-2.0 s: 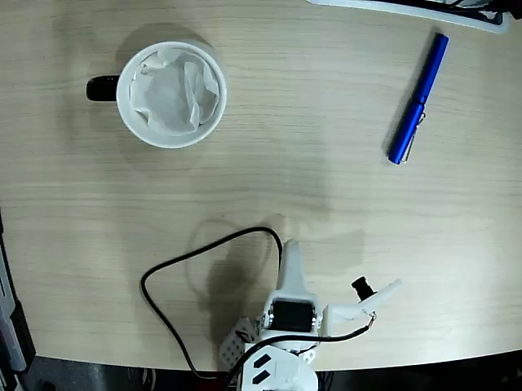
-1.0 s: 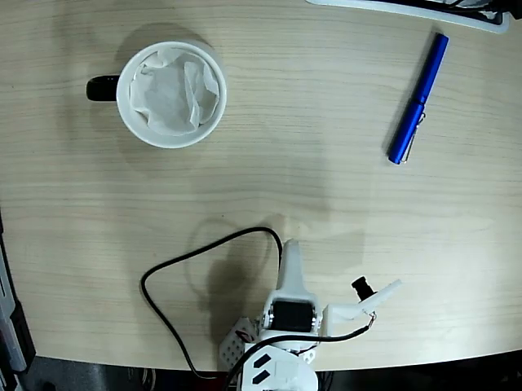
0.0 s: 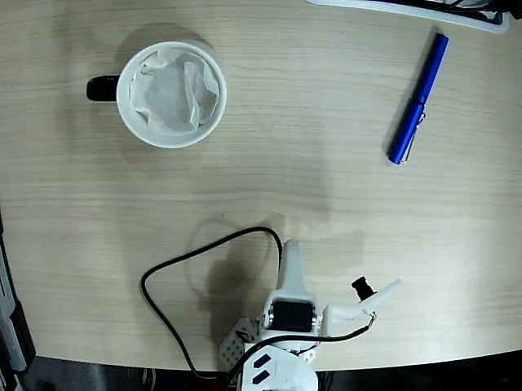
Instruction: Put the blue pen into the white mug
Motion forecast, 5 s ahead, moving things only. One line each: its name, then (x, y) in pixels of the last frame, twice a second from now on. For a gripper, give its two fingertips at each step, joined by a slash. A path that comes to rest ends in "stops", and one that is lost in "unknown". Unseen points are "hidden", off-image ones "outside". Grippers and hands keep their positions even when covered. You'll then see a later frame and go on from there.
blue pen: (418, 99) (418, 99) (418, 99) (418, 99) (418, 99) (418, 99) (418, 99) (418, 99) (418, 99) (419, 97) (432, 105)
gripper: (290, 243)/(290, 243) (290, 242)/(290, 242) (308, 238)/(308, 238) (377, 197)/(377, 197) (420, 163)/(420, 163) (437, 139)/(437, 139) (417, 149)/(401, 142) (416, 148)/(394, 139) (428, 145)/(407, 135) (422, 141)/(405, 132) (421, 141)/(413, 137)

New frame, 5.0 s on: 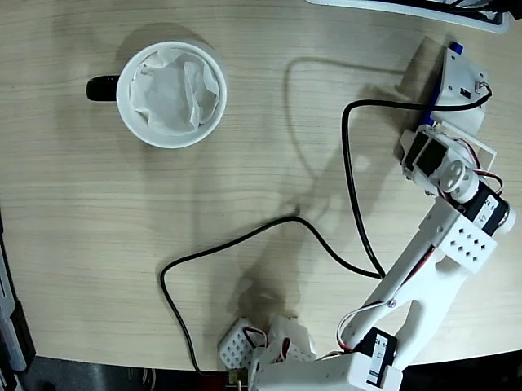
blue pen: (433, 106) (426, 107) (389, 128) (352, 150) (288, 168) (188, 184) (113, 170) (90, 146) (127, 114) (175, 55) (172, 55)
gripper: (421, 141)/(413, 137) (412, 135)/(404, 130) (384, 145)/(377, 138) (330, 177)/(323, 169) (245, 187)/(240, 178) (131, 205)/(127, 198) (49, 193)/(46, 188) (31, 170)/(29, 164) (68, 138)/(69, 131) (98, 130)/(104, 101) (174, 175)/(174, 175)

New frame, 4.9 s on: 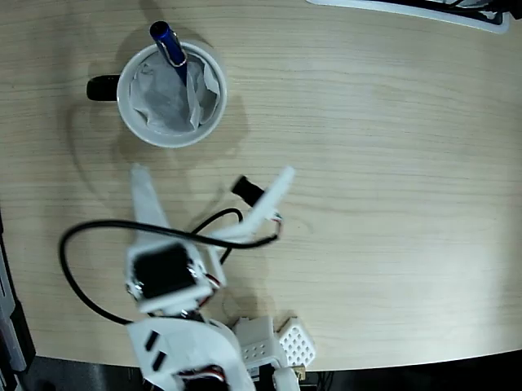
gripper: (142, 168)/(142, 168) (282, 195)/(282, 195) (287, 223)/(287, 223) (286, 233)/(286, 233) (286, 242)/(286, 242) stops

